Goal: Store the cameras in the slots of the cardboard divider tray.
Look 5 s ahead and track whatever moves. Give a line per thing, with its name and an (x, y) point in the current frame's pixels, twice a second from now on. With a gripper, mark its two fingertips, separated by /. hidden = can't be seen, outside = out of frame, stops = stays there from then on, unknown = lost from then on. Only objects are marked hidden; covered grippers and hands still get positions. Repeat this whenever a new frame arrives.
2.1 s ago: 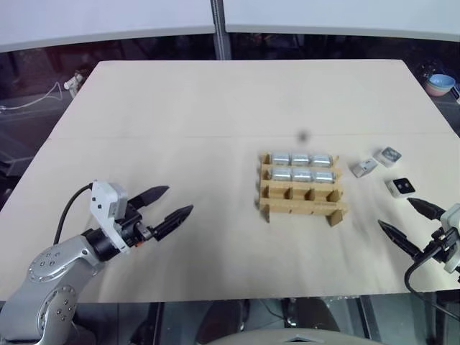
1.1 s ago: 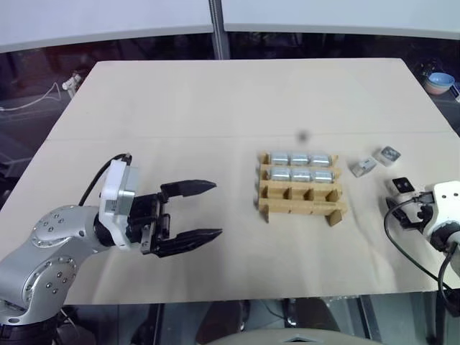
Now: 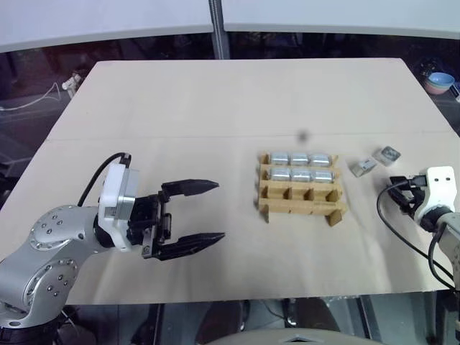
small silver camera with black face: (400, 187) (342, 179) (293, 169) (278, 162) (268, 160) (273, 171) (277, 182) (278, 185) (275, 184) stops
left gripper: (219, 185)/(225, 234) (255, 174)/(260, 191) (279, 166)/(283, 161) (273, 165)/(276, 162) (269, 168)/(272, 167) (274, 175)/(274, 177) (280, 181)/(276, 187) (278, 179)/(275, 190) (285, 161)/(285, 184) (281, 147)/(287, 180) (249, 156)/(260, 192)
right gripper: (390, 191)/(409, 183) (334, 187)/(348, 168) (295, 187)/(307, 157) (301, 192)/(320, 159) (316, 200)/(339, 162) (339, 201)/(361, 161) (363, 203)/(382, 160) (372, 213)/(387, 168) (368, 212)/(388, 176) (361, 189)/(392, 167) (366, 165)/(396, 152)

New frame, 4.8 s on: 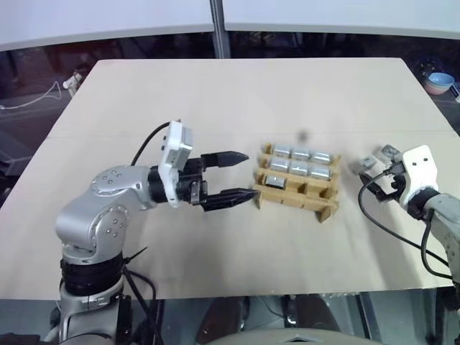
small silver cube camera: (388, 154) (385, 153) (384, 152) (384, 152) (369, 152) (329, 158) (289, 163) (293, 161) (298, 159) (299, 173) (298, 180)
left gripper: (249, 157)/(259, 191) (249, 155)/(261, 193) (250, 158)/(263, 198) (248, 161)/(262, 201) (255, 162)/(267, 194) (273, 164)/(281, 177) (291, 166)/(295, 160) (298, 167)/(299, 164) (304, 167)/(303, 167) (305, 175)/(303, 179) (302, 178)/(299, 184)
right gripper: (359, 173)/(391, 160) (376, 152)/(404, 142) (376, 153)/(400, 139) (374, 155)/(395, 144) (359, 158)/(377, 147) (320, 168)/(332, 146) (281, 178)/(286, 145) (308, 185)/(320, 149) (343, 193)/(365, 154) (363, 213)/(387, 173) (369, 223)/(394, 184)

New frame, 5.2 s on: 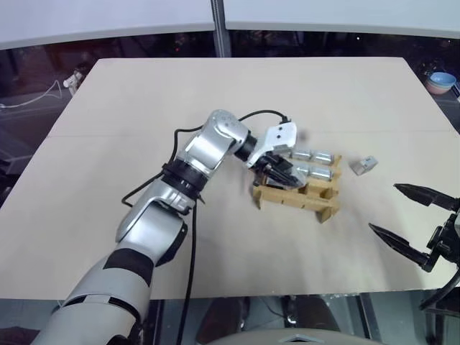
small silver camera with black face: (275, 183) (273, 183) (272, 182) (271, 176) stops
small silver cube camera: (296, 180) (295, 180) (294, 180) (293, 180) stops
small silver cube camera: (364, 165) (363, 165) (362, 164) (363, 165) (362, 165) (359, 164) (359, 164) (359, 164) (358, 163) (346, 159) (325, 163)
cardboard divider tray: (298, 181) (296, 181) (295, 180) (296, 176) stops
left gripper: (300, 177)/(297, 183) (300, 177)/(296, 184) (301, 173)/(294, 188) (304, 159)/(296, 187) (292, 145)/(292, 178) (263, 156)/(271, 193) (241, 173)/(253, 213) (238, 173)/(252, 215) (240, 169)/(254, 212) (239, 171)/(254, 214) (236, 176)/(250, 219)
right gripper: (369, 224)/(394, 185) (366, 224)/(393, 186) (365, 226)/(392, 188) (365, 223)/(391, 186) (364, 199)/(394, 173) (364, 180)/(387, 156) (365, 176)/(373, 145) (362, 177)/(361, 146) (358, 174)/(358, 152) (345, 164)/(348, 153) (325, 170)/(327, 157)

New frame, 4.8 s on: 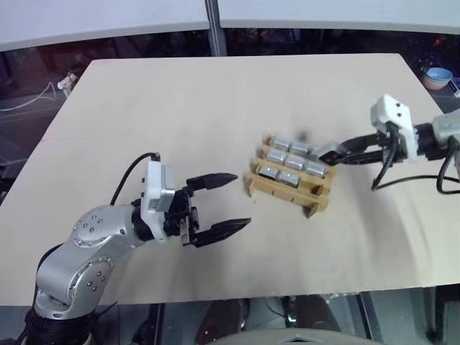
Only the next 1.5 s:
small silver cube camera: (331, 154) (316, 177) (315, 183) (315, 189)
left gripper: (238, 176)/(252, 219) (234, 175)/(247, 218) (231, 170)/(247, 210) (229, 164)/(246, 202)
right gripper: (331, 161)/(333, 148) (316, 184)/(319, 171) (323, 178)/(327, 159) (330, 172)/(336, 147)

